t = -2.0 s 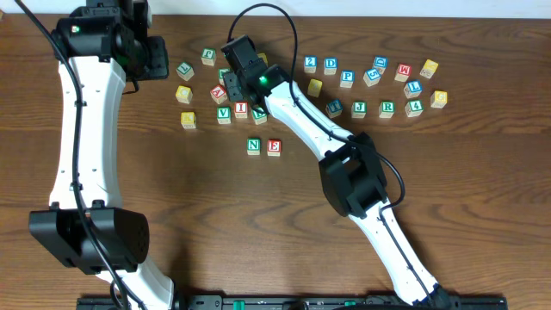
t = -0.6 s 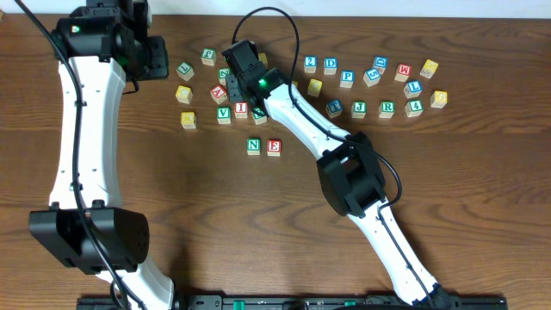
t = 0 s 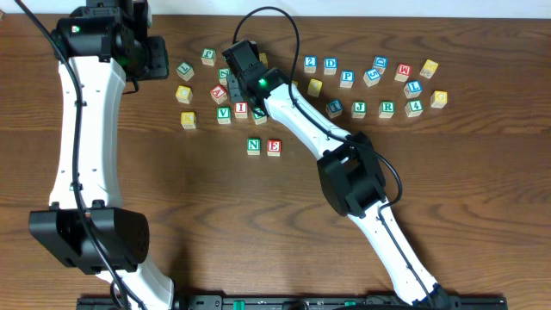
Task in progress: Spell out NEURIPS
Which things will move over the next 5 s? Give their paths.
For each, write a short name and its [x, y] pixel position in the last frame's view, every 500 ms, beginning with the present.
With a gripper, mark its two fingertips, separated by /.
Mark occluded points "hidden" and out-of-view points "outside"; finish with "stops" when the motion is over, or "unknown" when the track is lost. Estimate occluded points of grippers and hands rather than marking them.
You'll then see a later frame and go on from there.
red U block: hidden hidden hidden [309, 147] [300, 143] [294, 142] [294, 141] [294, 142] [294, 145] stops
robot's right gripper: [240, 85]/[248, 84] [260, 68]/[269, 66] [298, 113]/[308, 111] [302, 142]/[311, 140] [292, 136]/[301, 136] [290, 135]/[298, 134] [289, 134]/[297, 134] [289, 136]/[298, 135] [287, 137]/[300, 136] [289, 139]/[298, 139] [291, 141]/[297, 141]

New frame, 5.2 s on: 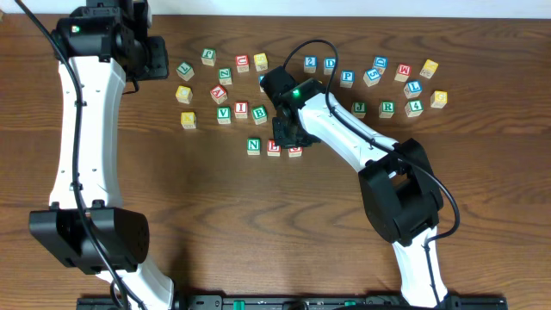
robot's right gripper: [290, 143]/[297, 142] [288, 143]/[296, 142] [288, 142]/[295, 142] [282, 142]/[297, 142] [282, 142]/[299, 142] [281, 121]/[303, 122] [299, 101]/[341, 103] [305, 95]/[346, 97] [302, 95]/[344, 93] [294, 85]/[336, 79] [295, 86]/[337, 79]

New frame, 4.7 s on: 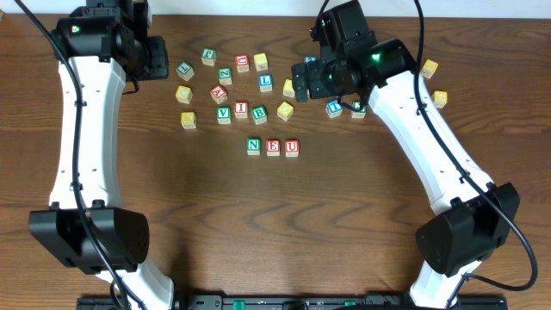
robot's right gripper: [295, 85]/[337, 78] [296, 88]/[338, 81] [296, 93]/[337, 85] [294, 96]/[334, 88] [292, 94]/[333, 85] [297, 91]/[335, 85] [341, 84]/[381, 84] [365, 94]/[401, 99] [375, 98]/[409, 104] [377, 98]/[405, 102] [379, 97]/[404, 101]

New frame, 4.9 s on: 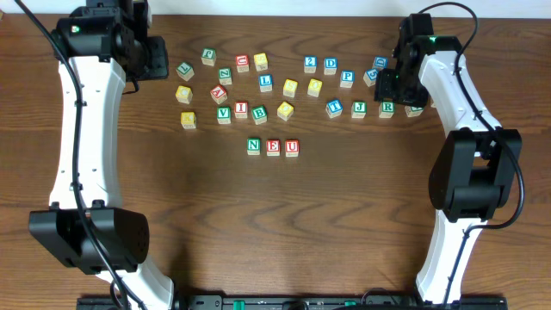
green R block: [387, 109] [387, 109] [387, 109] [387, 109] [387, 109] [387, 109] [387, 109] [387, 109] [384, 114] [381, 117] [370, 115]
robot's right gripper: [379, 97]/[405, 102] [379, 98]/[403, 102] [378, 103]/[401, 107] [379, 104]/[399, 107] [380, 107]/[397, 109] [380, 108]/[395, 110] [383, 105]/[394, 106] [383, 105]/[393, 106] [382, 108]/[390, 108] [380, 113]/[387, 114] [361, 111]/[369, 112]

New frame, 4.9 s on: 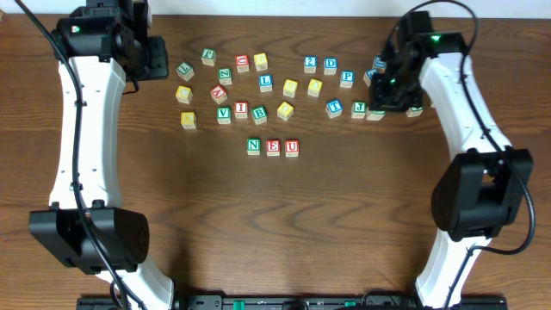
green R block: [375, 112] [348, 125] [320, 139] [314, 143] [313, 144] stops
robot's right gripper: [372, 107]/[379, 108] [324, 124]/[333, 123] [310, 134]/[319, 133] [310, 139]/[318, 139] [310, 140]/[317, 141] [309, 143]/[316, 143] [306, 144]/[313, 144] [306, 147]/[314, 146] [303, 146]/[316, 146] [305, 141]/[319, 141] [306, 117]/[321, 117]

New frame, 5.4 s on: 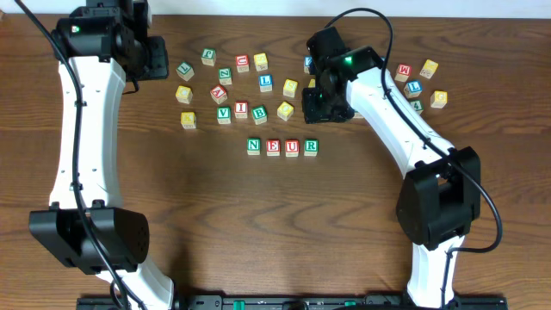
robot's right gripper: [307, 118]/[323, 117] [309, 96]/[328, 95] [302, 81]/[321, 79] [262, 69]/[284, 67] [233, 101]/[251, 98] [234, 101]/[252, 98] [234, 102]/[249, 101] [235, 104]/[249, 102] [240, 105]/[248, 104] stops

